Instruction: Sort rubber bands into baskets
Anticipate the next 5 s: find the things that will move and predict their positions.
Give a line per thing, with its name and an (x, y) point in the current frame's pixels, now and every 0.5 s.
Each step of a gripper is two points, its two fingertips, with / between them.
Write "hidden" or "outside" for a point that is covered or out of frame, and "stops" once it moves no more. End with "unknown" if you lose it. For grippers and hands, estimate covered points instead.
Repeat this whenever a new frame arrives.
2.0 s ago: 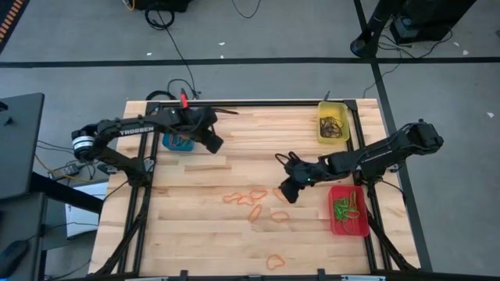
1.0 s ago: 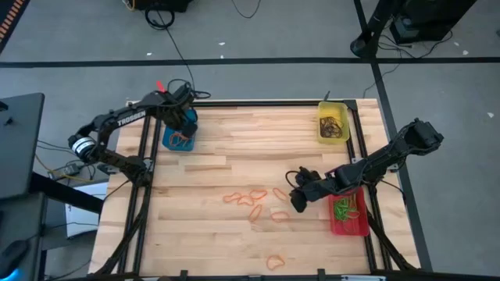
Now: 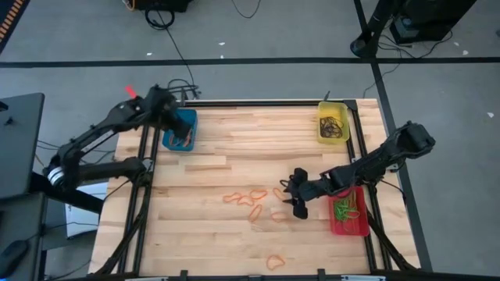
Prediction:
orange rubber band: (280, 194) (280, 194) (267, 189) (234, 172) (201, 156) (181, 146) (185, 143) (185, 142) (185, 141) hidden (185, 141)
robot's left gripper: (181, 124)/(187, 127) (191, 133)/(195, 137) (206, 134)/(208, 139) (209, 134)/(209, 137) (194, 122)/(195, 126) (192, 130)/(193, 133) (192, 131)/(193, 135) (192, 130)/(193, 133) (192, 128)/(193, 131) (188, 137)/(189, 139) (187, 142)/(189, 144)
robot's right gripper: (284, 201)/(284, 191) (283, 200)/(284, 191) (273, 190)/(273, 190) (247, 170)/(247, 170) (201, 155)/(201, 155) (185, 141)/(185, 141) (182, 126)/(183, 123) (182, 126)/(186, 119) (185, 122)/(191, 118) (176, 134)/(182, 128) (193, 151)/(197, 148)

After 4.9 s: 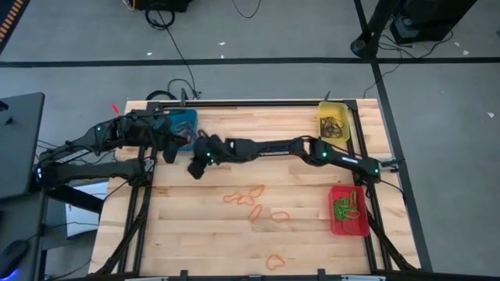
robot's left gripper: (187, 140)/(188, 142) (188, 143)/(189, 145) (190, 145)/(192, 146) (211, 147)/(212, 148) (219, 159)/(219, 159) (224, 183)/(224, 184) (228, 190)/(230, 197) (226, 193)/(227, 197) (222, 195)/(222, 195) (202, 161)/(202, 161) (182, 136)/(182, 136)
robot's right gripper: (190, 159)/(194, 154) (204, 140)/(204, 139) (224, 127)/(224, 126) (250, 129)/(250, 129) (260, 152)/(260, 151) (256, 188)/(256, 187) (264, 193)/(264, 192) (266, 194)/(266, 193) (264, 185)/(264, 184) (260, 183)/(260, 182) (258, 179)/(260, 176)

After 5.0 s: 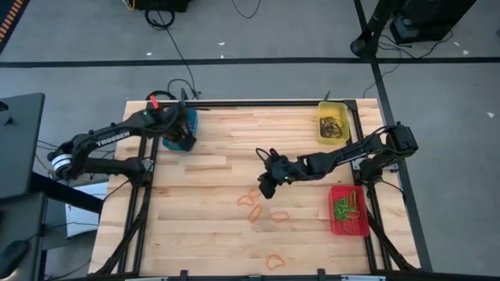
robot's left gripper: (182, 136)/(182, 136) (174, 131)/(181, 135) (175, 129)/(183, 134) (194, 144)/(200, 151) (218, 152)/(223, 160) (242, 161)/(244, 169) (242, 161)/(244, 169) (233, 164)/(236, 172) (233, 162)/(237, 169) (233, 159)/(237, 166) (235, 155)/(240, 162)
robot's right gripper: (258, 179)/(260, 176) (258, 183)/(262, 175) (258, 183)/(261, 173) (262, 191)/(262, 184) (260, 183)/(260, 182) (244, 170)/(244, 170) (244, 162)/(244, 162) (259, 188)/(259, 182) (259, 191)/(260, 184) (255, 180)/(255, 180) (251, 164)/(251, 164)

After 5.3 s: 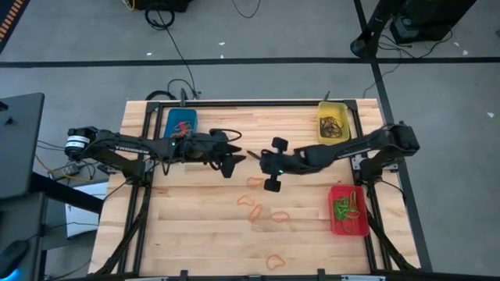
orange rubber band: (255, 182) (256, 182) (256, 182) hidden hidden (249, 160) (244, 157) (238, 141) hidden hidden hidden
robot's left gripper: (242, 150)/(246, 157) (237, 153)/(242, 161) (235, 155)/(239, 163) (238, 154)/(240, 164) (245, 151)/(245, 163) (250, 156)/(249, 169) (248, 162)/(248, 163) (237, 137)/(237, 137) (201, 123)/(201, 123) (180, 133)/(182, 135) (172, 131)/(180, 136)
robot's right gripper: (261, 163)/(261, 162) (261, 184)/(262, 179) (263, 179)/(263, 179) (260, 167)/(260, 167) (254, 165)/(254, 165) (250, 164)/(250, 164) (250, 161)/(250, 161) (254, 160)/(256, 155) (270, 174)/(273, 168) (283, 196)/(284, 188) (281, 203)/(281, 194)

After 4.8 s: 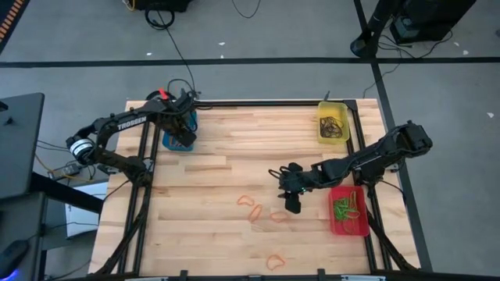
orange rubber band: (280, 216) (280, 216) (279, 213) (261, 185) (242, 170) (241, 169) (245, 160) (245, 151) (245, 143) (243, 148) (242, 147)
robot's left gripper: (175, 133)/(182, 138) (176, 121)/(185, 127) (189, 127)/(197, 133) (211, 131)/(218, 138) (238, 145)/(240, 154) (245, 154)/(246, 164) (240, 157)/(241, 167) (244, 156)/(245, 166) (244, 147)/(247, 156) (239, 144)/(244, 152) (244, 145)/(247, 153)
robot's right gripper: (278, 196)/(279, 188) (283, 213)/(282, 203) (279, 208)/(278, 207) (264, 185)/(264, 185) (244, 166)/(244, 166) (243, 163)/(243, 163) (250, 154)/(250, 154) (250, 147)/(250, 147) stops

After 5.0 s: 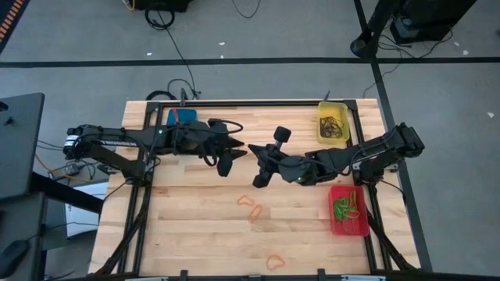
orange rubber band: (242, 147) (241, 148) hidden (182, 140) (181, 140) (180, 140) (180, 140) (180, 140) (180, 140) hidden (180, 140)
orange rubber band: (245, 201) (245, 201) (245, 201) (245, 201) (245, 201) (245, 201) (247, 199) (247, 178) (246, 155) (244, 145) (243, 145)
robot's left gripper: (244, 145)/(247, 153) (234, 141)/(235, 141) (191, 118)/(191, 118) (172, 122)/(173, 123) (169, 125)/(176, 129) (179, 134)/(185, 137) (189, 139)/(194, 143) (221, 149)/(222, 156) (233, 146)/(234, 153) (244, 151)/(246, 156) (246, 148)/(246, 148)
robot's right gripper: (250, 146)/(250, 145) (244, 151)/(246, 147) (252, 170)/(255, 164) (263, 194)/(265, 189) (261, 200)/(263, 187) (246, 204)/(245, 191) (249, 201)/(248, 199) (246, 181)/(246, 181) (247, 152)/(248, 152) (246, 141)/(246, 141) (246, 142)/(246, 142)

